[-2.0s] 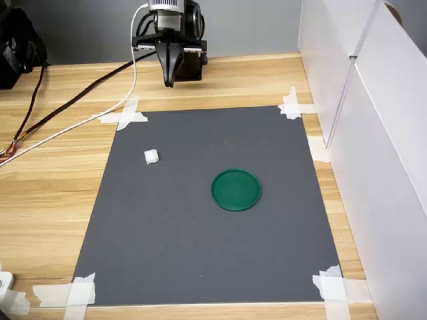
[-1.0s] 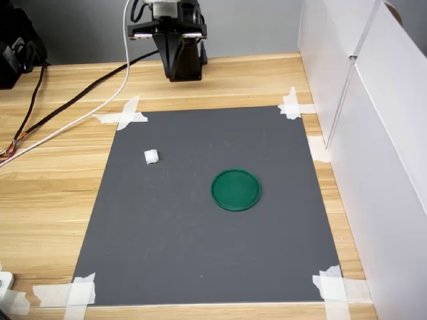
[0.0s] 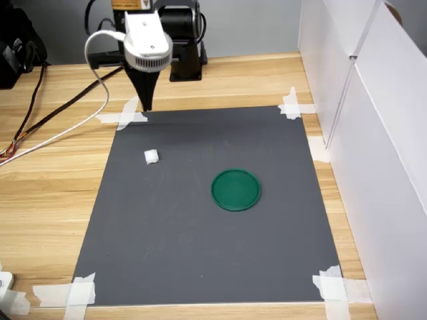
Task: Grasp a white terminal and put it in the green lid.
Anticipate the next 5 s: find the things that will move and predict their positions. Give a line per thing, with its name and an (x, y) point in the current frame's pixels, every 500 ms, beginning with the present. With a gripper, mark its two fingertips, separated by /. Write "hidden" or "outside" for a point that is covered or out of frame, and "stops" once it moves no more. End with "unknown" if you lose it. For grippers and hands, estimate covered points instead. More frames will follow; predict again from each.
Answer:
gripper: (147, 109)/(147, 109) (127, 129)/(127, 129) (144, 116)/(138, 120) (155, 111)/(124, 127) (162, 114)/(129, 129) (162, 129)/(131, 145) (163, 135)/(131, 150) (170, 142)/(140, 157) (174, 141)/(144, 156) (178, 145)/(149, 161) (175, 135)/(145, 153)

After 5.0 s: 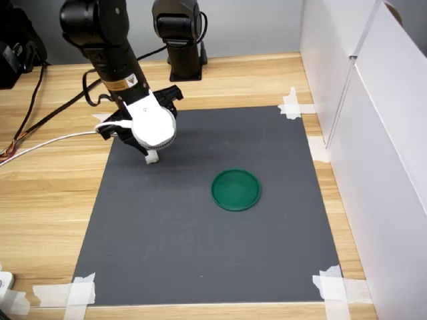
gripper: (175, 135)/(145, 153) (142, 129)/(111, 148) (148, 138)/(121, 158) (156, 148)/(130, 168) (155, 149)/(129, 168) (152, 133)/(124, 153) (157, 130)/(130, 148) (167, 141)/(142, 160) (166, 144)/(139, 161) (167, 147)/(140, 163) (162, 151)/(146, 160)

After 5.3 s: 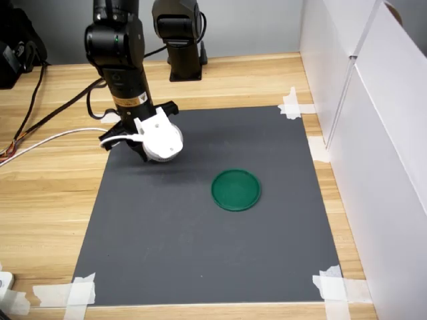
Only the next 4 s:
white terminal: (151, 154) (167, 143) (206, 154) (232, 171) (231, 178) (230, 185) stops
gripper: (158, 150)/(146, 157) (161, 137)/(146, 146) (216, 144)/(205, 155) (234, 170)/(226, 182) (237, 171)/(226, 188) (248, 159)/(226, 180) (184, 98)/(182, 98) (162, 42)/(162, 42) (154, 52)/(154, 52)

